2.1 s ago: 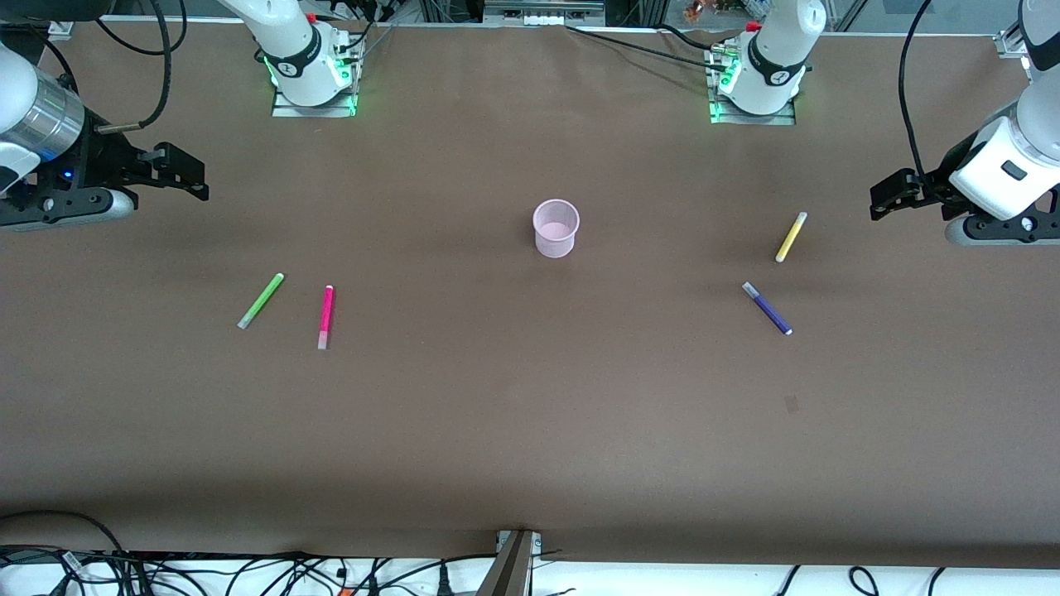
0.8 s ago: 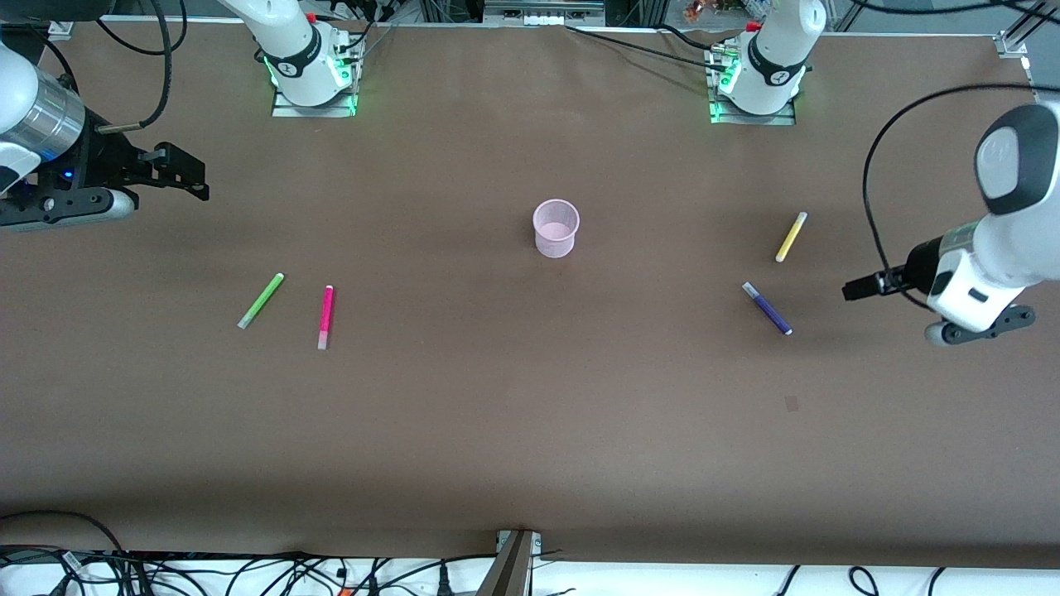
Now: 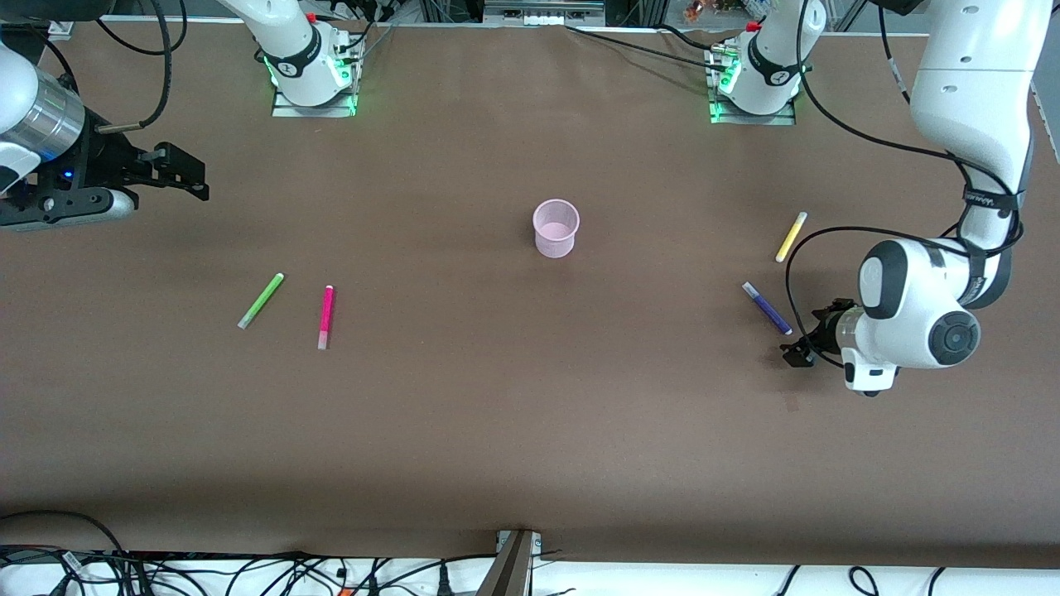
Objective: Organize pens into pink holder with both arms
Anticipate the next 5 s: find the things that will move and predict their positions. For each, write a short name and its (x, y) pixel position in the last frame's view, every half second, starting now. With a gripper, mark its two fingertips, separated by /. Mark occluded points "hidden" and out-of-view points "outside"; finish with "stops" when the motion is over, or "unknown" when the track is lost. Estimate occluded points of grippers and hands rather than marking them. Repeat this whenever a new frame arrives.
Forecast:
purple pen: (767, 308) (767, 308) (767, 308) (767, 308) (765, 313) (754, 322) (683, 297) (627, 258) (597, 241) (585, 237) (573, 233)
robot's left gripper: (783, 347)/(812, 315) (767, 337)/(789, 311) (767, 328)/(782, 310) (767, 325)/(777, 312) (771, 325)/(776, 319) (770, 337)/(775, 330) (682, 308)/(686, 300) (617, 262)/(622, 255) (608, 251)/(613, 244) (594, 233)/(599, 227) (579, 232)/(585, 226)
robot's right gripper: (141, 204)/(205, 195) (141, 204)/(205, 195) (141, 204)/(205, 195) (141, 204)/(205, 195) (141, 204)/(205, 195) (140, 215)/(205, 207) (167, 245)/(227, 237) (198, 265)/(253, 257) (261, 273)/(310, 272) (302, 293)/(342, 294) (318, 300)/(347, 301)

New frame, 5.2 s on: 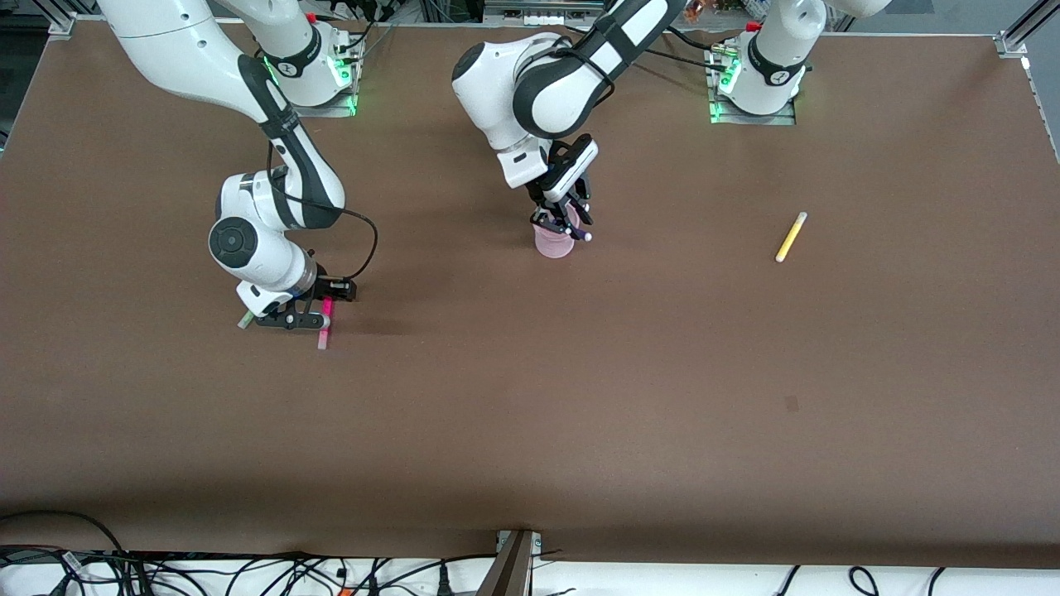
pink pen: (326, 316) (326, 316) (327, 316) (328, 317) (334, 315) (400, 281) (484, 240) (538, 213) (551, 212) (561, 211) (560, 215)
robot's left gripper: (578, 238)/(588, 225) (608, 278)/(634, 239) (742, 339)/(775, 293) (828, 323)/(879, 296) (840, 279)/(901, 273) (851, 236)/(913, 234) (851, 223)/(915, 221) stops
robot's right gripper: (321, 296)/(349, 298) (323, 293)/(346, 294) (328, 294)/(340, 294) (327, 297)/(338, 298) (333, 297)/(340, 297) (399, 257)/(407, 259) (496, 213)/(501, 218) (559, 183)/(563, 190) (571, 185)/(574, 192) stops

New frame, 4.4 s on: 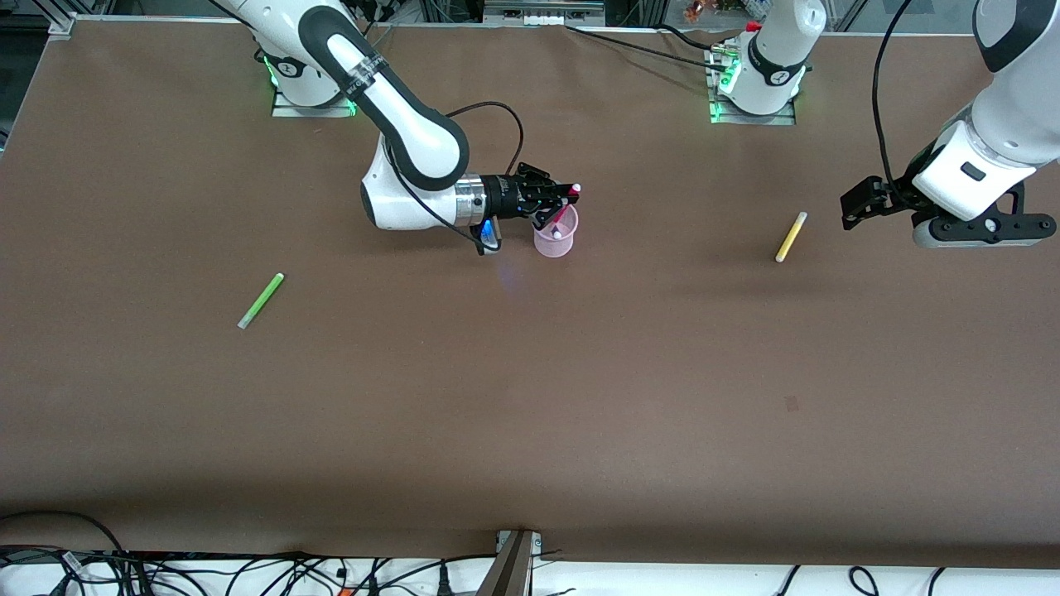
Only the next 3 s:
robot's right gripper: (574, 189)/(577, 196) (575, 190)/(578, 197) (571, 191)/(577, 205) (562, 188)/(576, 216) (516, 205)/(550, 225) (392, 256)/(437, 264) (275, 271)/(327, 270)

